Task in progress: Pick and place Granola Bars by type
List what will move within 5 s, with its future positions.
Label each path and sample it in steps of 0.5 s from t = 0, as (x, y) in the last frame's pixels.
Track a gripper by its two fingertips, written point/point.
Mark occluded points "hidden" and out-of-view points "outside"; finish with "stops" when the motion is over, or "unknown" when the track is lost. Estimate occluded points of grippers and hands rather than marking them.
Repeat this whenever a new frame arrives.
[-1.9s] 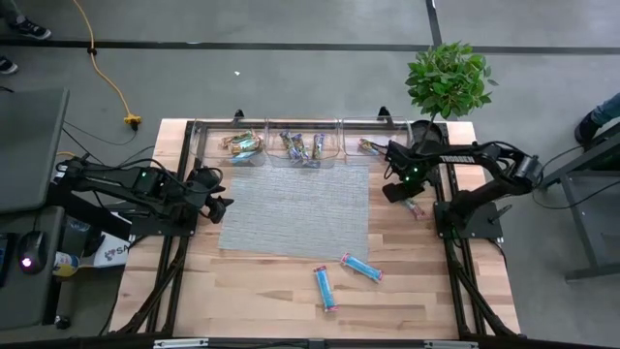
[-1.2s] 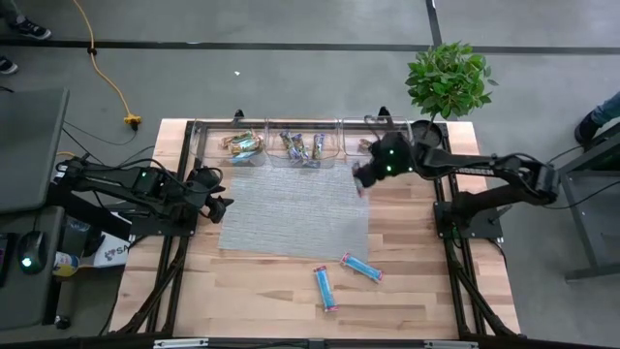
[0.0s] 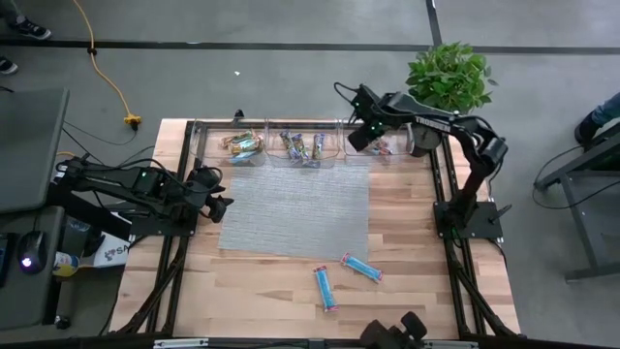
blue and pink granola bar: (374, 141) (354, 144) stops
robot's right gripper: (366, 135)/(370, 133) (351, 136)/(358, 129) (335, 197)/(339, 188) (364, 254)/(368, 243) (361, 276)/(364, 265) (361, 276)/(365, 263) (362, 278)/(366, 265) (361, 272)/(366, 259) (361, 271)/(366, 258) (363, 270)/(366, 262) (354, 268)/(356, 264)

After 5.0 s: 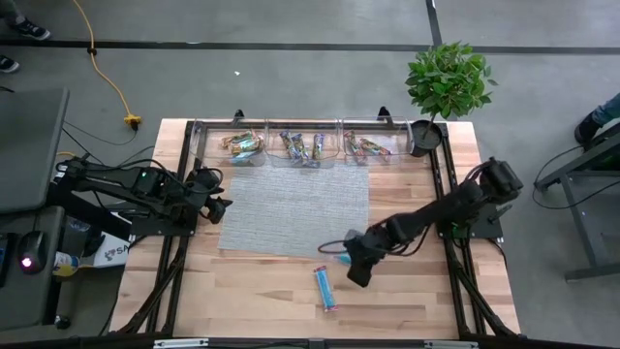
blue and pink granola bar: (353, 261) (315, 248) (309, 212) (320, 178) (323, 143) (356, 127) (367, 139) (362, 145) stops
robot's right gripper: (354, 268)/(356, 264) (316, 254)/(316, 252) (310, 219)/(308, 217) (323, 184)/(320, 182) (322, 149)/(322, 148) (352, 130)/(356, 129) (361, 140)/(366, 138) (342, 137)/(349, 132) (321, 194)/(323, 186) (328, 246)/(329, 237) (343, 274)/(335, 264)

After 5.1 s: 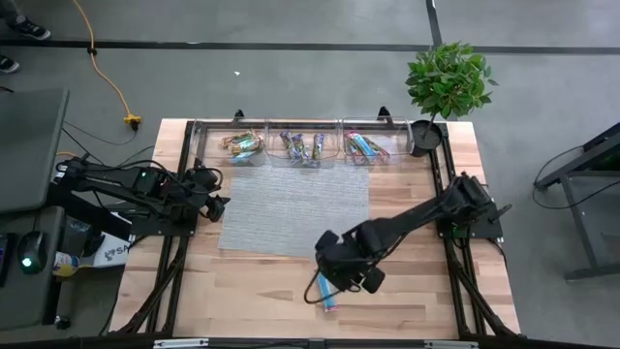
blue and pink granola bar: (325, 289) (325, 289) (325, 289) (325, 289) (322, 287) (317, 283) (305, 266) (289, 242) (317, 170) (355, 134) (364, 141)
robot's right gripper: (346, 274)/(336, 266) (333, 275)/(323, 272) (334, 289)/(324, 288) (331, 289)/(322, 288) (326, 286)/(317, 284) (321, 282)/(316, 280) (304, 278)/(300, 275) (283, 253)/(281, 248) (300, 187)/(300, 182) (354, 128)/(357, 124) (374, 146)/(378, 144)

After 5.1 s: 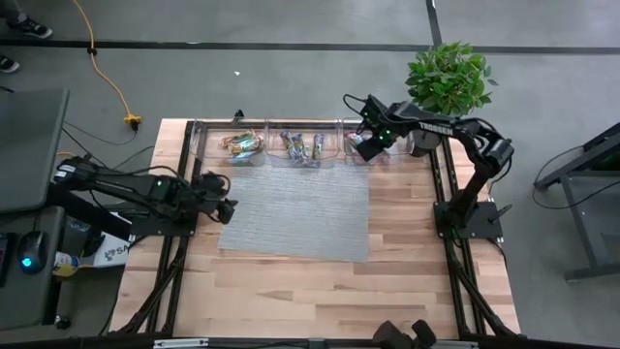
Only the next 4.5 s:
robot's left gripper: (227, 190)/(237, 199) (243, 197)/(247, 206) (242, 191)/(246, 205) (241, 188)/(246, 202) (244, 184)/(248, 199) (243, 180)/(249, 193) (243, 177)/(248, 191) (249, 192)/(251, 207) (250, 219)/(244, 235) (250, 218)/(244, 235)
robot's right gripper: (374, 148)/(377, 146) (367, 144)/(371, 142) (364, 143)/(369, 140) (352, 133)/(357, 128) (370, 171)/(370, 170) (406, 176)/(406, 176) (425, 186)/(425, 186) (395, 204)/(395, 204) (393, 195)/(393, 195) (392, 189)/(392, 189)

